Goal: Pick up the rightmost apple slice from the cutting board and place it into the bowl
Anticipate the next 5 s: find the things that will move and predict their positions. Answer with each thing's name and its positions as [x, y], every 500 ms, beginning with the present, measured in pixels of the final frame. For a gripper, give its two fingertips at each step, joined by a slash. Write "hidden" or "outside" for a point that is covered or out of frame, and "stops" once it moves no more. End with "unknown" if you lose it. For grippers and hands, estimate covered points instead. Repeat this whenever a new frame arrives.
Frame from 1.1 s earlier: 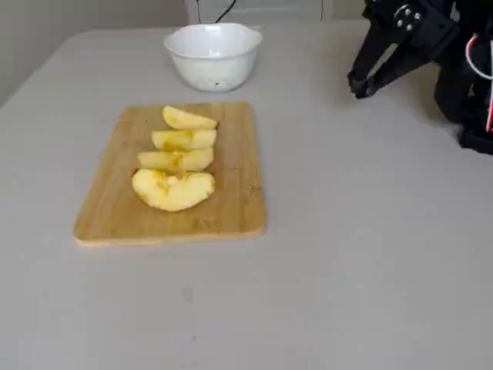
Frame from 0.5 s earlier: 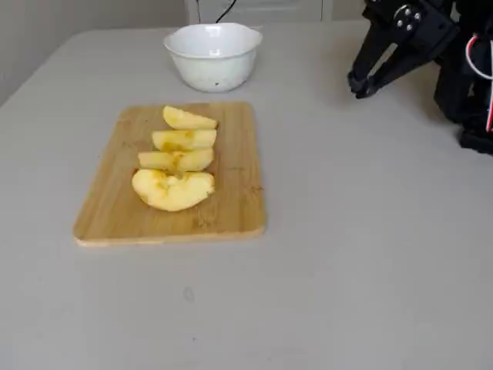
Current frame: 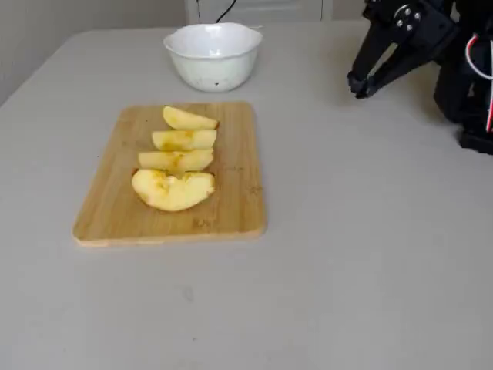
apple slice: [187, 119] [187, 119] [187, 119] [187, 119] [187, 119] [187, 119] [187, 119] [190, 116] [193, 115] [186, 113] [163, 41]
black robot gripper: [360, 96]/[353, 90] [359, 99]/[353, 93] [352, 107]/[345, 96] [303, 109]/[297, 94] [217, 108]/[226, 94] [178, 123]/[205, 102] [180, 131]/[209, 111] [181, 129]/[201, 111] [180, 126]/[197, 111] [173, 124]/[192, 109] [149, 46]/[176, 40]

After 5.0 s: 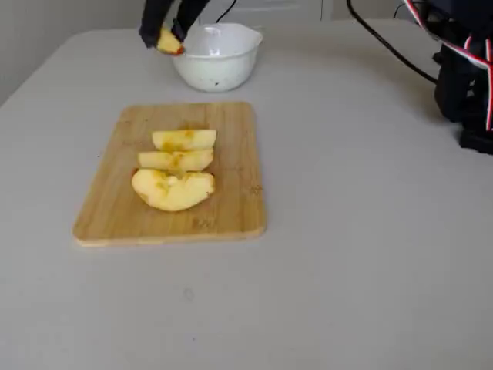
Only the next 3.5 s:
apple slice: [163, 41] [197, 0] hidden [200, 56] [204, 60] [206, 60] stops
black robot gripper: [149, 46]/[176, 40] outside [180, 7]/[220, 11] [171, 3]/[220, 11] outside outside outside [359, 92]/[352, 86]

